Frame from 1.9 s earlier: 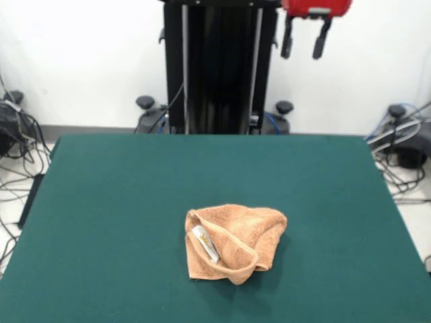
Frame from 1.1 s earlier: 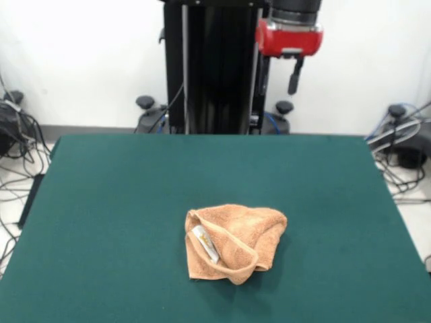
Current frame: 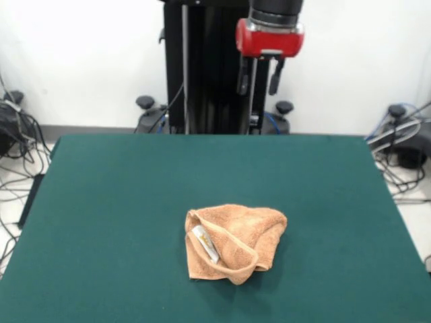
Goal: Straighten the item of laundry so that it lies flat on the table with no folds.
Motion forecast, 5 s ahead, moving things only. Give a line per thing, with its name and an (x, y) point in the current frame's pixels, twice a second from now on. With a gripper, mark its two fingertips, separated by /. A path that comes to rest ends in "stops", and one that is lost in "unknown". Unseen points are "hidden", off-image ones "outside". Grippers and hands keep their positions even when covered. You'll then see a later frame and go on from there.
gripper: (271, 93)/(249, 93) (249, 129)/(225, 128) (243, 183)/(215, 181) (248, 197)/(219, 196) (256, 209)/(229, 209) (255, 213)/(229, 213) (246, 225)/(220, 224) (244, 234)/(218, 234) (245, 243)/(219, 242) (252, 253)/(227, 252) (254, 256)/(229, 255)

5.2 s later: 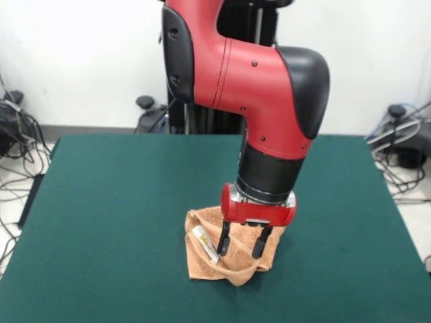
gripper: (254, 257)/(229, 256) (258, 258)/(233, 256) (281, 254)/(256, 252) (289, 254)/(264, 252) (285, 256)/(259, 253) (272, 257)/(247, 254) (259, 261)/(234, 257) (254, 265)/(229, 261) (254, 266)/(229, 261) (263, 266)/(238, 261) (257, 265)/(232, 260)

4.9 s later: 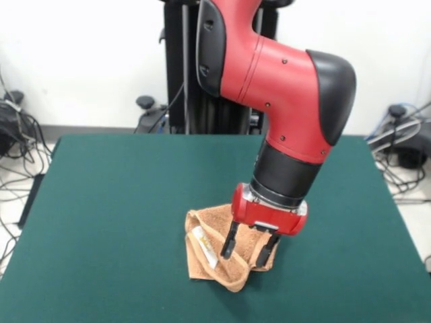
gripper: (258, 265)/(233, 260) (258, 272)/(233, 266) (256, 293)/(231, 287) (242, 273)/(218, 268) (240, 261)/(217, 256) (257, 274)/(233, 269) (266, 276)/(241, 271) (261, 275)/(236, 270) (250, 276)/(226, 271) (246, 276)/(222, 271) (242, 272)/(219, 267)

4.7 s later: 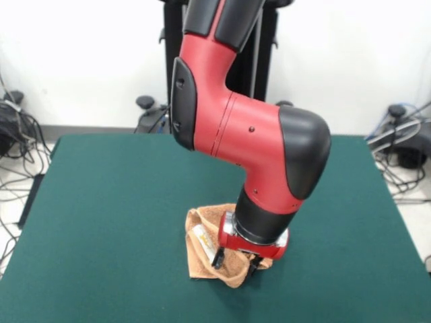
orange towel: (233, 242) (232, 240) (232, 240) (232, 241) (233, 244) (233, 245) (232, 236) (232, 228) (238, 211) (251, 181) (280, 150)
gripper: (245, 275)/(221, 270) (240, 269)/(217, 265) (240, 270)/(217, 265) (244, 270)/(221, 265) (241, 271)/(241, 271) (241, 270)/(241, 270) (234, 233)/(234, 233) (236, 198)/(236, 198) (251, 173)/(251, 173) (280, 128)/(280, 128) (310, 82)/(310, 82)

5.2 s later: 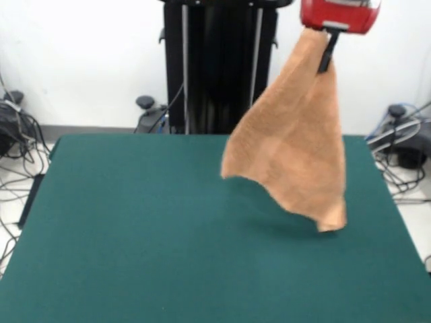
orange towel: (294, 140) (312, 120) (277, 145) (263, 161) (265, 166) (255, 171) (241, 182) (237, 187) (235, 189) stops
gripper: (318, 72)/(318, 72) (342, 45)/(342, 45) (295, 73)/(295, 73) (281, 97)/(281, 97) (278, 100)/(278, 100) (261, 105)/(261, 105) (227, 121)/(227, 121) (214, 134)/(214, 134) (210, 139)/(210, 139) (209, 144)/(209, 144) (206, 151)/(206, 151)

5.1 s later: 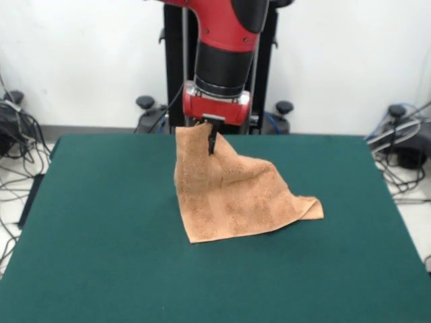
orange towel: (234, 192) (233, 195) (231, 197) (230, 201) (234, 198) (230, 191) (215, 202) (216, 220) (220, 225) (228, 211) (231, 202)
gripper: (207, 153)/(207, 153) (206, 159)/(206, 159) (204, 164)/(204, 164) (211, 166)/(211, 166) (245, 143)/(245, 143) (230, 130)/(230, 130) (202, 143)/(202, 143) (210, 167)/(210, 167) (221, 169)/(221, 169) (255, 148)/(255, 148) (249, 135)/(249, 135)

